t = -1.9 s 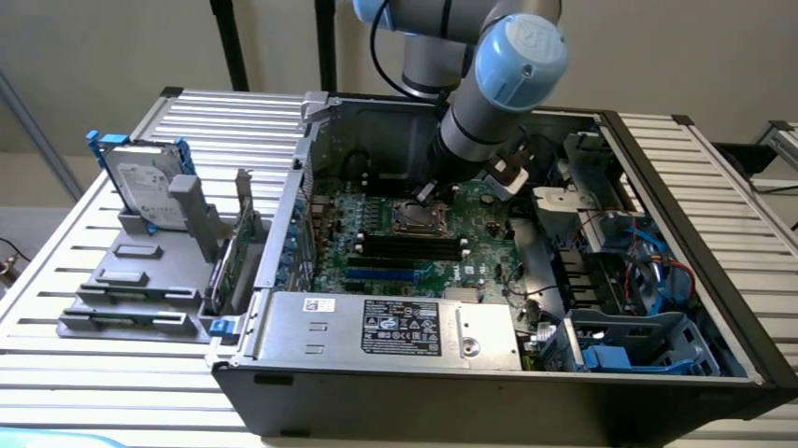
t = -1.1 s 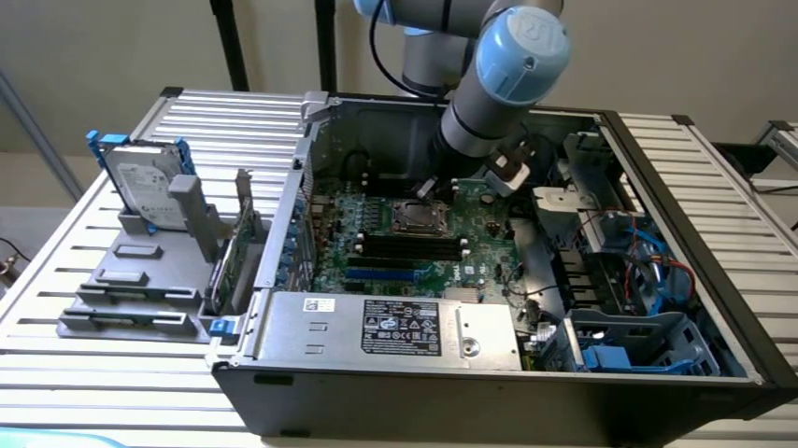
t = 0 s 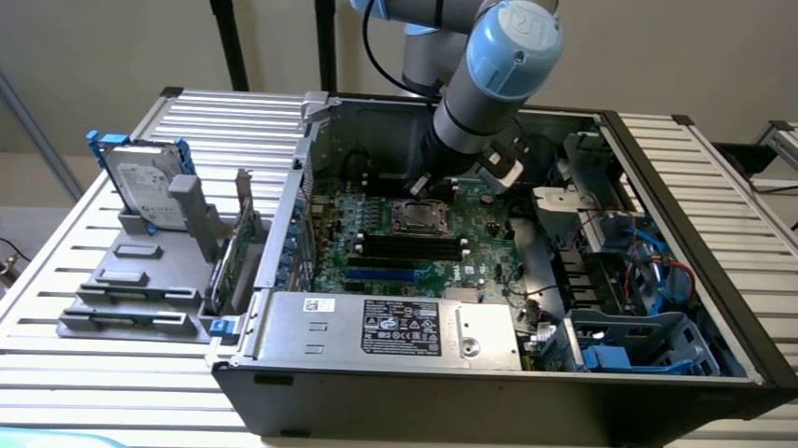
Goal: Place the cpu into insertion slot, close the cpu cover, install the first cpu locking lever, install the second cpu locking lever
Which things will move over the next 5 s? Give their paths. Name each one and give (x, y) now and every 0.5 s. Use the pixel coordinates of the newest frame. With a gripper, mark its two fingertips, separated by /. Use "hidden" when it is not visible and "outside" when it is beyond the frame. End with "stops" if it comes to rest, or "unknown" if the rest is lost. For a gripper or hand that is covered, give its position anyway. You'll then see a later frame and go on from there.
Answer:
gripper: (423, 196)/(423, 195) (423, 196)/(423, 195) (423, 196)/(423, 195) (423, 199)/(423, 199) (422, 202)/(422, 202) (418, 203)/(418, 202) (414, 204)/(415, 203) (412, 204)/(413, 204) (411, 206)/(411, 205) stops

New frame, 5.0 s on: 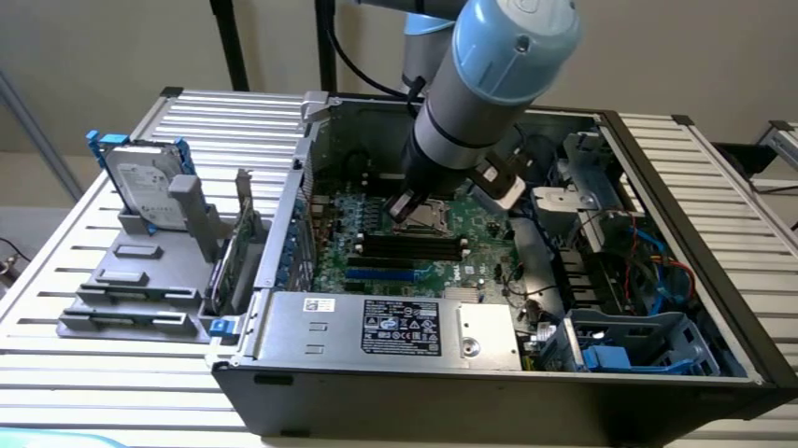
gripper: (408, 211)/(408, 210) (405, 212)/(405, 212) (401, 214)/(402, 214) (400, 218)/(400, 218) (397, 221)/(398, 221) (395, 221)/(395, 221) (393, 222)/(393, 222) (391, 223)/(392, 223) stops

